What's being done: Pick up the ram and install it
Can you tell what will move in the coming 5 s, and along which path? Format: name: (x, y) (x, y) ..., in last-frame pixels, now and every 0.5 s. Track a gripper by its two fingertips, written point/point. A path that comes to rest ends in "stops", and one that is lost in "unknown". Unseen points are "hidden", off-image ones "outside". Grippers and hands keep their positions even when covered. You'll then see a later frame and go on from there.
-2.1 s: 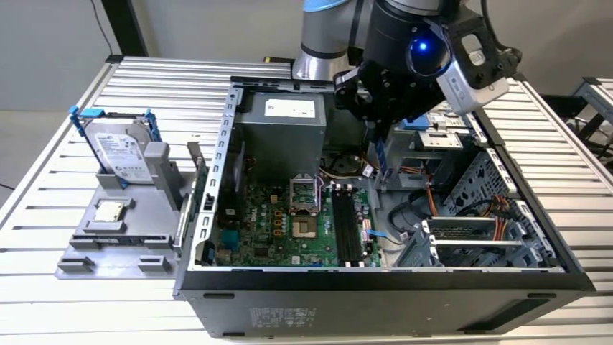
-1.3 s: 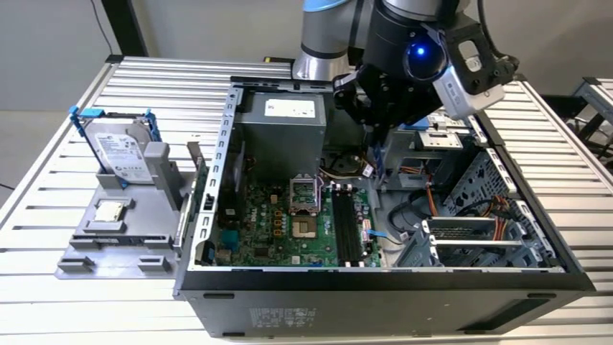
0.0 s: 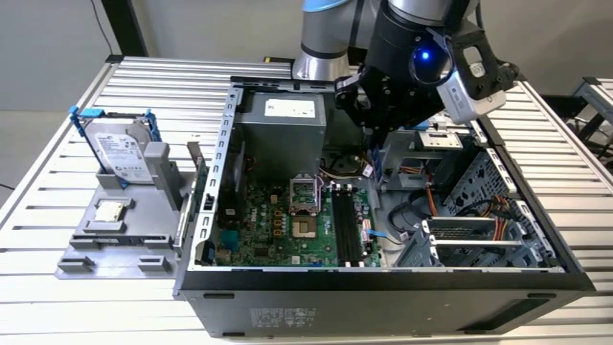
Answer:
blue RAM stick: (376, 155) (376, 156) (376, 158) (377, 161) (378, 166) (379, 171) (380, 176) (380, 180) (378, 186) (376, 191) (374, 194)
gripper: (374, 144)/(374, 144) (375, 145)/(375, 145) (374, 145)/(374, 145) (375, 149)/(375, 149) (378, 154)/(378, 154) (378, 158)/(378, 158) (378, 163)/(378, 163) (377, 168)/(377, 168) (376, 173)/(376, 173) (375, 177)/(375, 177) (373, 181)/(373, 181)

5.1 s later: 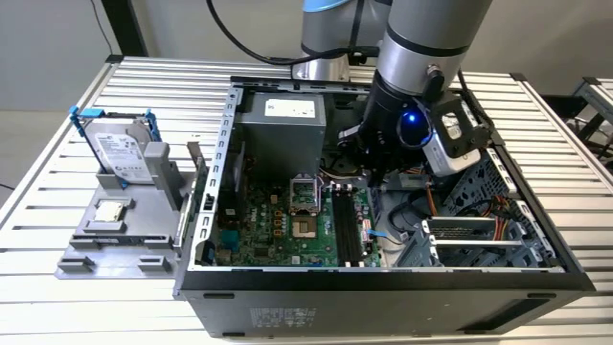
blue RAM stick: (374, 195) (373, 198) (372, 200) (372, 202) (371, 205) (370, 210) (369, 214) (368, 217) (367, 219) (365, 222) (363, 224)
gripper: (373, 182)/(373, 182) (371, 186)/(371, 186) (371, 186)/(371, 186) (370, 190)/(370, 190) (369, 194)/(369, 194) (369, 199)/(369, 199) (368, 203)/(368, 203) (368, 205)/(368, 205) (367, 208)/(367, 208) (365, 211)/(365, 211) (363, 214)/(363, 214)

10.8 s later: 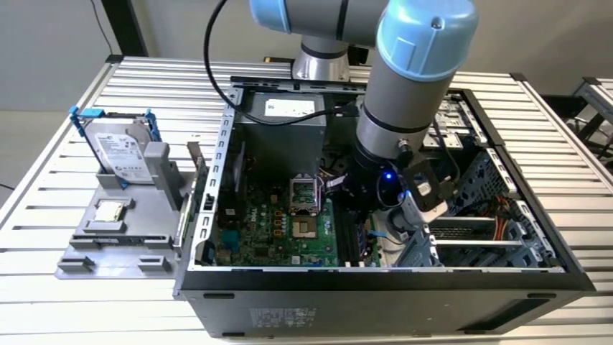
gripper: (359, 219)/(359, 219) (358, 220)/(358, 220) (358, 220)/(358, 220) (386, 216)/(333, 217) (386, 215)/(334, 215) (390, 207)/(336, 207) (391, 204)/(336, 205) (362, 209)/(362, 209) stops

